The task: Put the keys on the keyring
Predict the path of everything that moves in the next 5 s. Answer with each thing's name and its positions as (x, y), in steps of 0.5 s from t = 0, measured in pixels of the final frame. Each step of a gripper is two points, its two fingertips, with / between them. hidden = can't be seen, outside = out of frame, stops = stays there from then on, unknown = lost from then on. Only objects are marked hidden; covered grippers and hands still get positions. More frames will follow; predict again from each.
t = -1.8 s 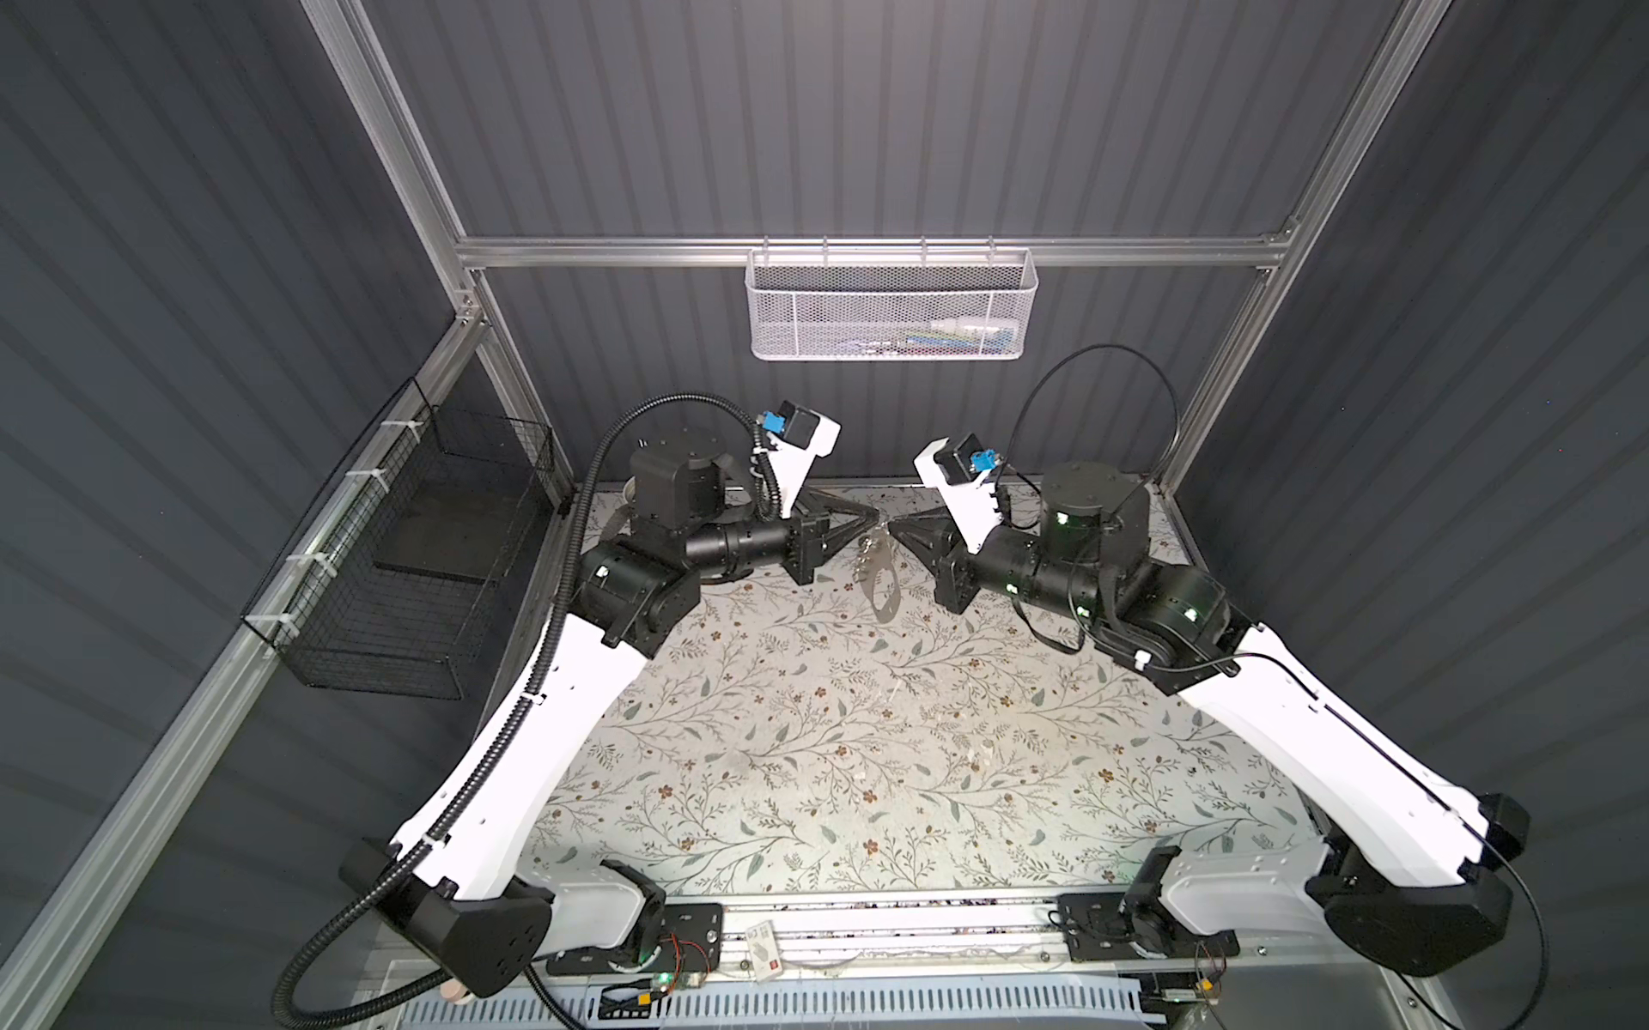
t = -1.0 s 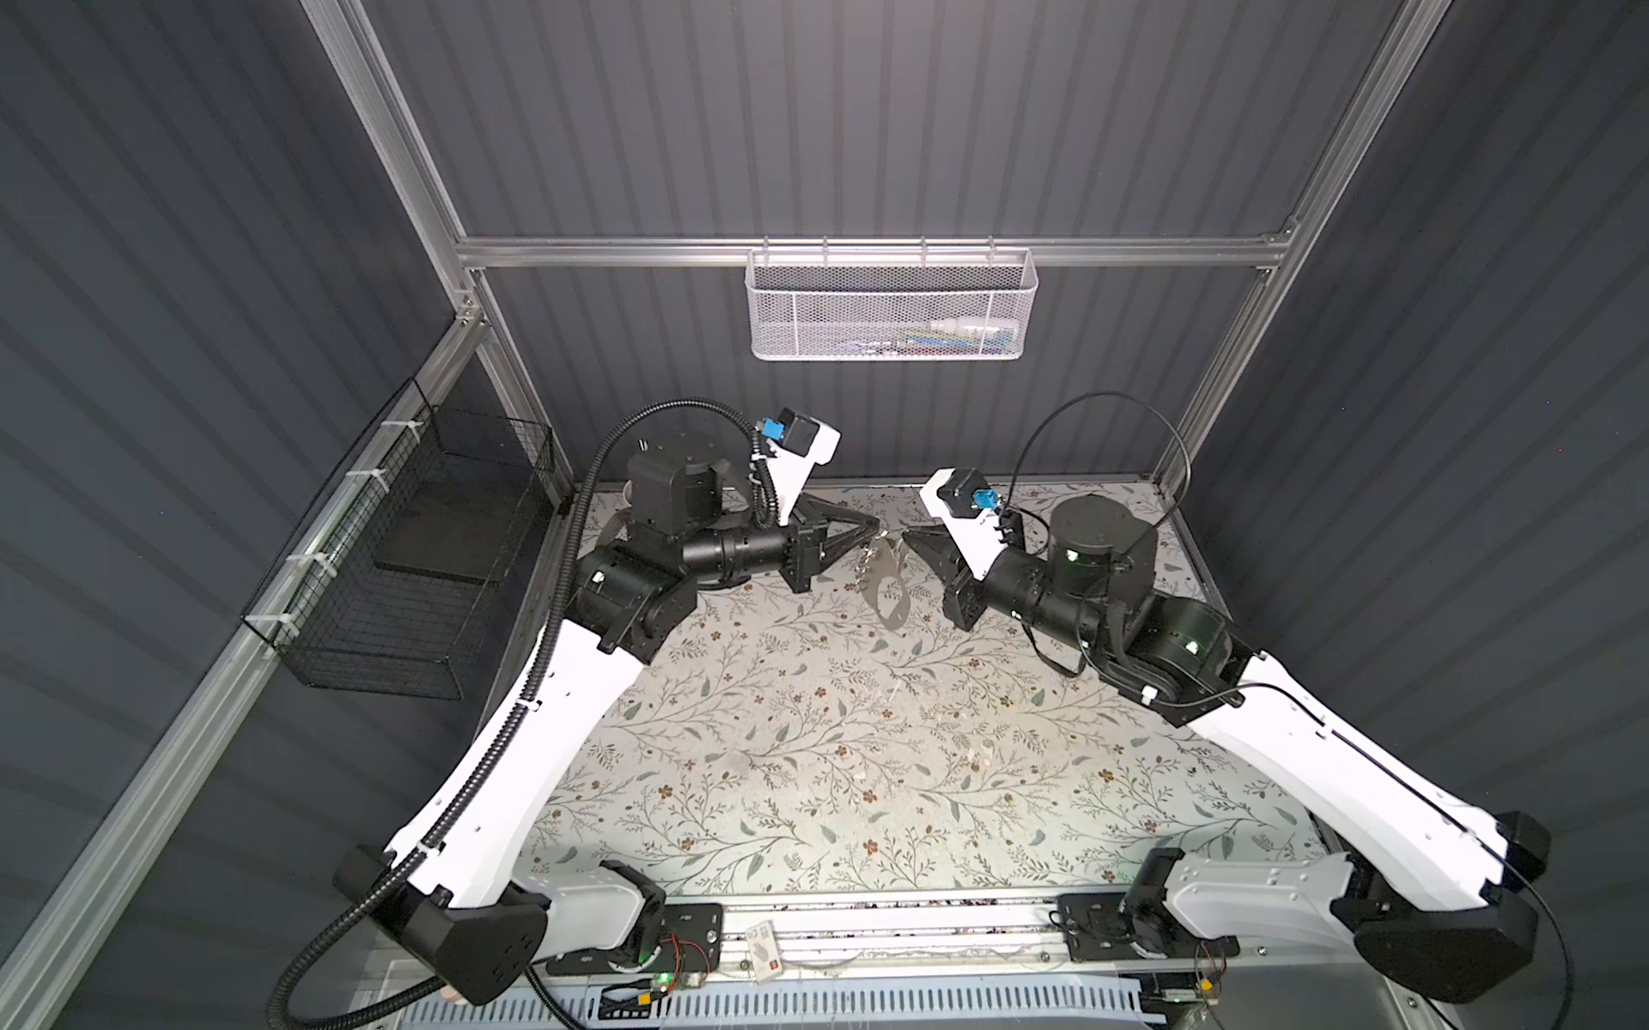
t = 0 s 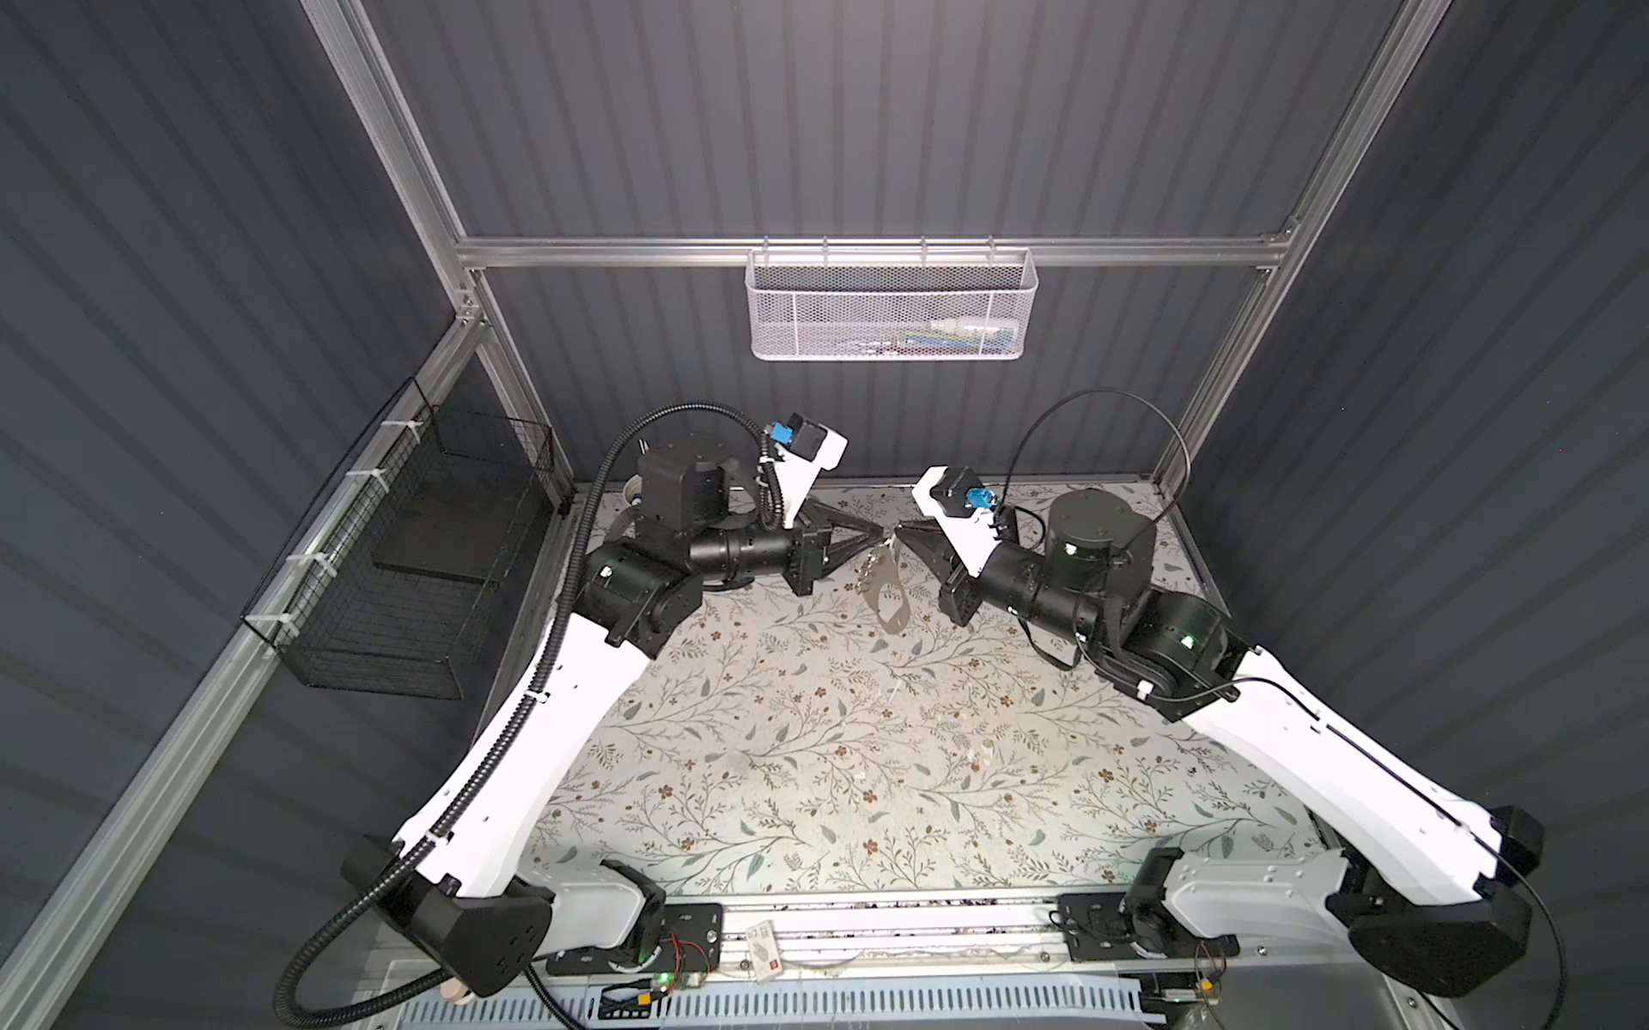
small silver key: (894, 533) (892, 535) (891, 537) (896, 540) (901, 539) (900, 538) (898, 537) (895, 536) (902, 540) (908, 573) (907, 594)
robot's right gripper: (897, 531)/(900, 527) (893, 535)/(897, 532) (890, 547)/(893, 543) (896, 556)/(912, 540) (913, 501)/(924, 490) (890, 506)/(894, 502) (893, 507)/(895, 506) (893, 511)/(893, 511) (903, 521)/(903, 521) (903, 558)/(903, 557) (905, 573)/(906, 572)

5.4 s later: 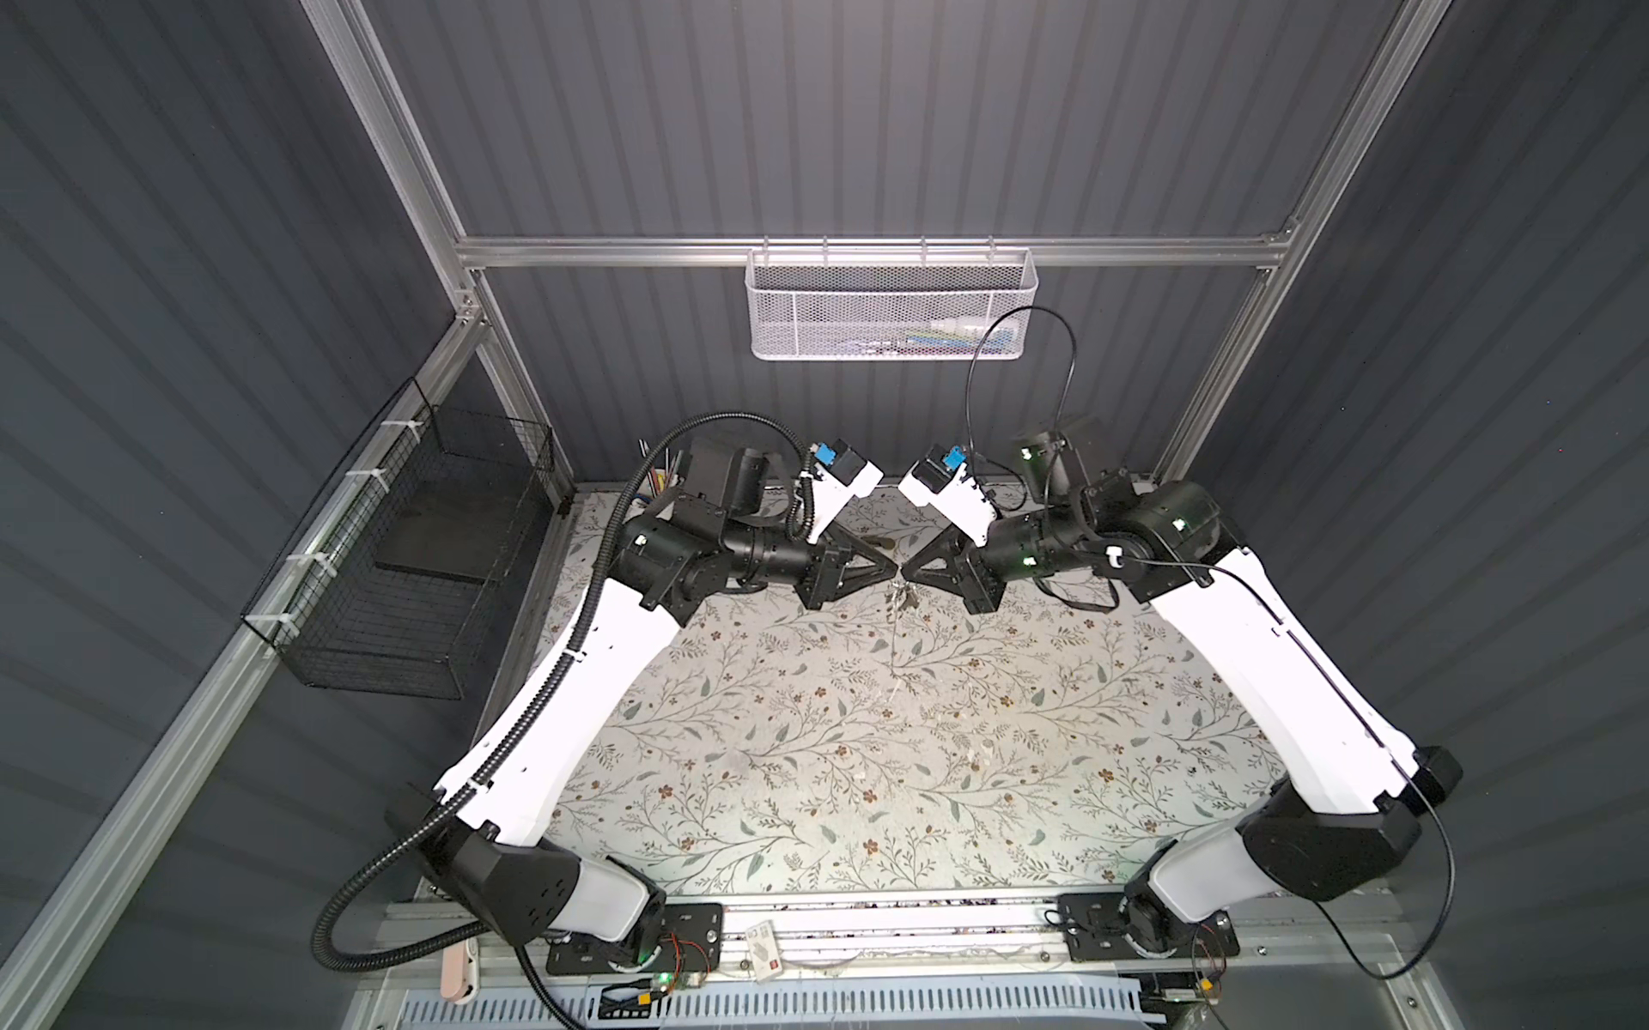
metal keyring with flat tag: (894, 613) (894, 618) (897, 618) (906, 583) (909, 564) (908, 556) (907, 548) (911, 532) stops
small silver key: (907, 597) (907, 597) (907, 592) (916, 561) (920, 548) (921, 548) (922, 548) (923, 530) (925, 512) stops
robot's left gripper: (890, 567)/(895, 572) (896, 577)/(898, 579) (900, 574)/(900, 574) (907, 536)/(907, 536) (911, 520)/(911, 520) (912, 509)/(913, 510) (910, 506)/(911, 506) (908, 499)/(909, 500) (912, 474)/(913, 474) stops
robot's right gripper: (904, 574)/(904, 573) (904, 576)/(904, 575) (905, 570)/(911, 561) (945, 533)/(952, 527) (927, 515)/(929, 513) (916, 532)/(917, 531) (916, 531)/(920, 529) (944, 504)/(951, 500) (934, 476)/(937, 473) stops

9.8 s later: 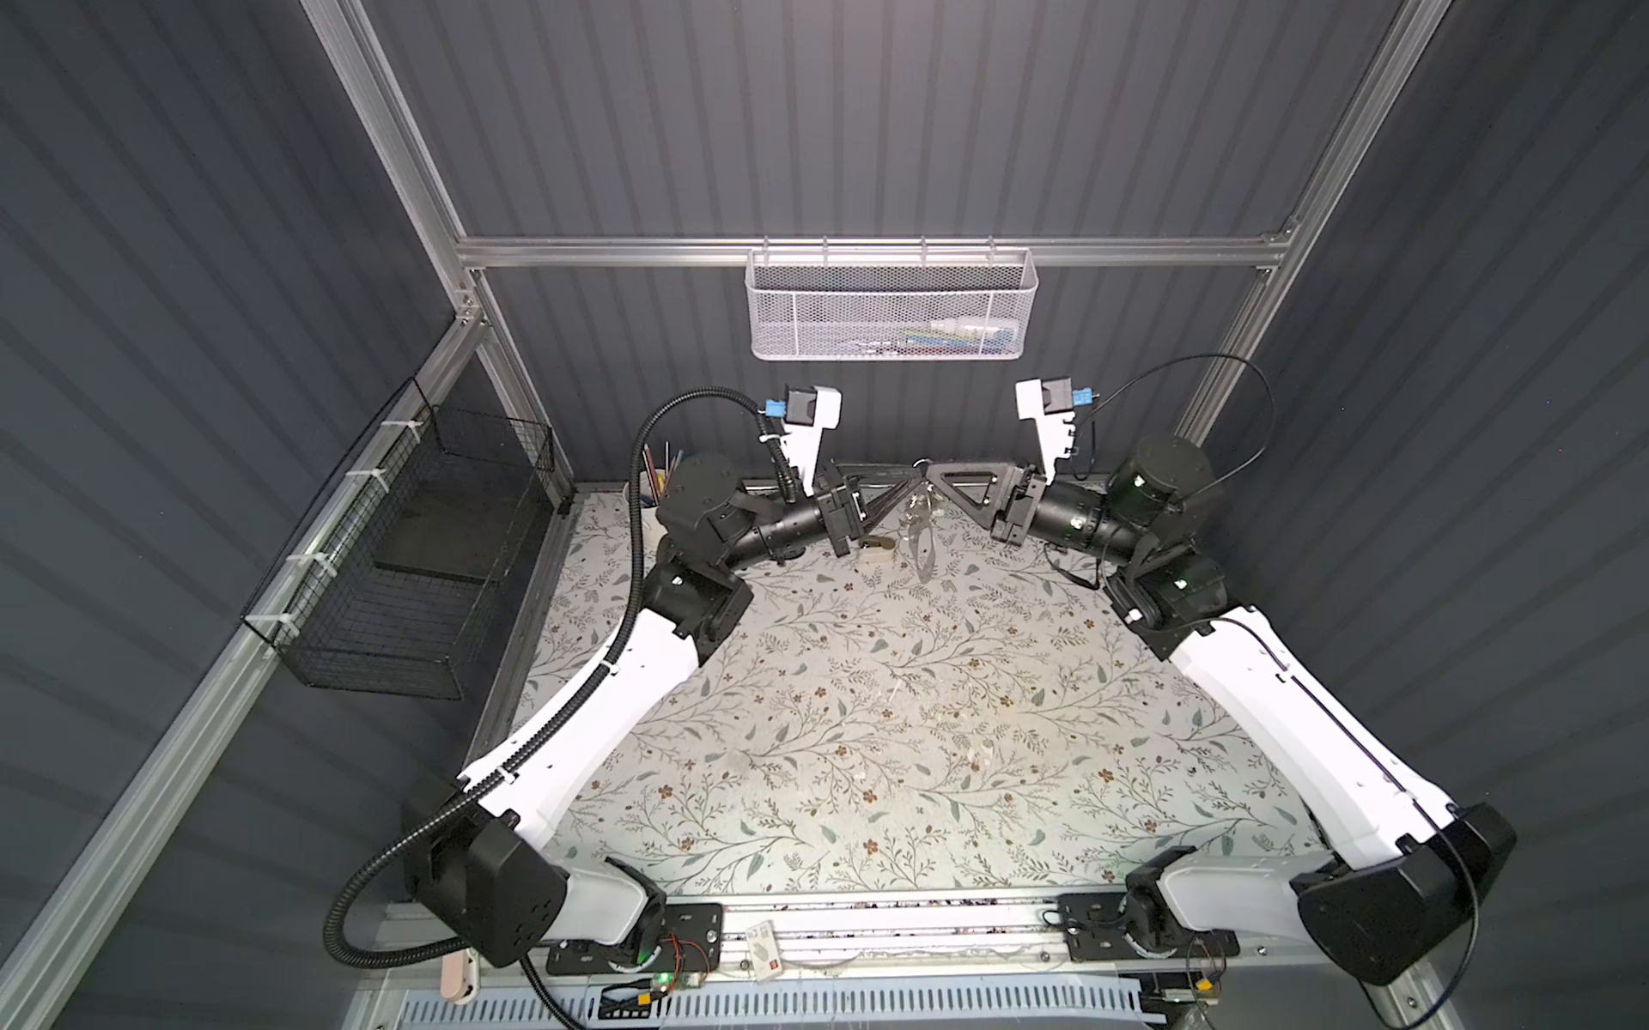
metal keyring with flat tag: (922, 525) (913, 561) (910, 597) (907, 605) (910, 608) (912, 609) (917, 590) (912, 518) stops
small silver key: (935, 505) (935, 540) (935, 590) (922, 590) (925, 595) (923, 593) (930, 564) (930, 497) (930, 482) stops
robot's left gripper: (920, 474)/(921, 474) (913, 482)/(918, 487) (907, 529)/(912, 535) (905, 552)/(909, 559) (909, 563)/(911, 568) (910, 564)/(911, 565) (912, 539)/(912, 540) (906, 472)/(906, 473) (903, 448)/(904, 448) stops
robot's right gripper: (926, 472)/(926, 471) (937, 500)/(937, 499) (923, 554)/(924, 553) (916, 567)/(917, 566) (915, 568)/(916, 566) (915, 566)/(916, 564) (947, 549)/(958, 536) (968, 481)/(974, 475) (951, 445)/(951, 443) (931, 450)/(931, 448) (927, 453)/(927, 452)

